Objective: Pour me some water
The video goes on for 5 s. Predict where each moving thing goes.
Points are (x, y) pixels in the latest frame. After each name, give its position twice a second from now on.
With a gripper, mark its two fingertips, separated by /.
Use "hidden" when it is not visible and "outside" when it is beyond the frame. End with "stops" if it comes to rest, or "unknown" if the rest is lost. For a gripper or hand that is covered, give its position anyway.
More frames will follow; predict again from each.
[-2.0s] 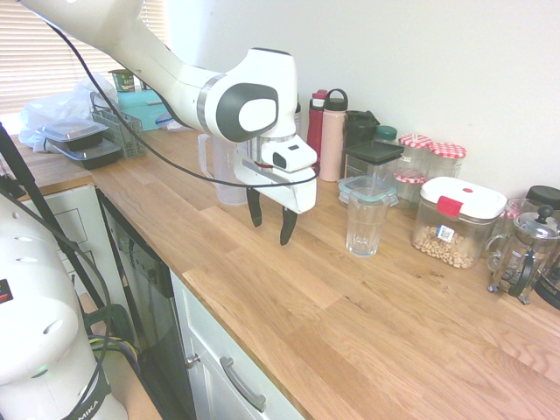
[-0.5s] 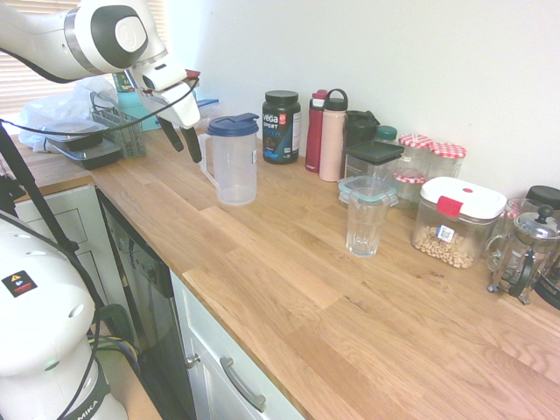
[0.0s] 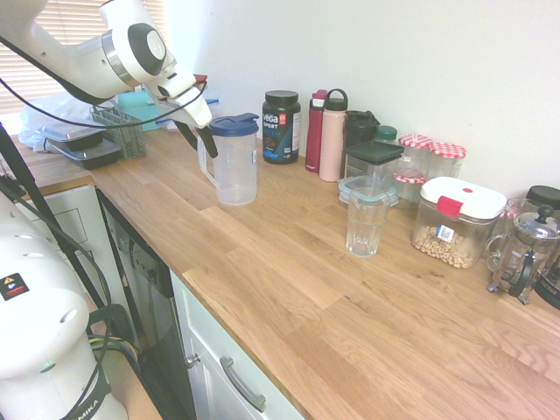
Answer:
clear pitcher with blue lid: (233, 158) (233, 158) (236, 158) (235, 154) (231, 147) (237, 147) (267, 182) (318, 193) (376, 193) (384, 209) (367, 222)
gripper: (216, 152)/(200, 145) (223, 152)/(208, 144) (221, 154)/(212, 149) (219, 153)/(216, 151) (213, 143)/(211, 143) (214, 136)/(211, 136) (252, 176)/(248, 175) (293, 208)/(288, 207) (368, 164)/(362, 165) (379, 173)/(374, 173) (365, 178)/(360, 178)

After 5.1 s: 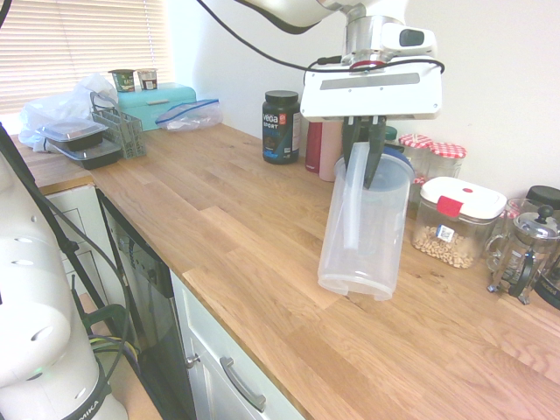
clear pitcher with blue lid: (364, 223) (359, 219) (358, 214) (358, 229) (364, 244) (332, 225) (266, 179) (251, 160) (254, 151) (258, 160) (258, 160)
gripper: (361, 179)/(357, 178) (355, 172)/(350, 172) (354, 168)/(350, 168) (345, 191)/(340, 191) (347, 220)/(343, 218) (286, 208)/(284, 206) (226, 165)/(224, 164) (231, 148)/(230, 147) (232, 143)/(231, 142) (236, 154)/(235, 152) (237, 155)/(236, 154)

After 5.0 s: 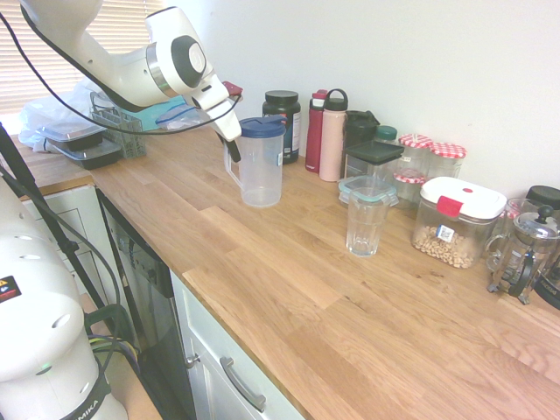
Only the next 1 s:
gripper: (237, 155)/(236, 154) (224, 165)/(217, 160) (220, 165)/(200, 160)

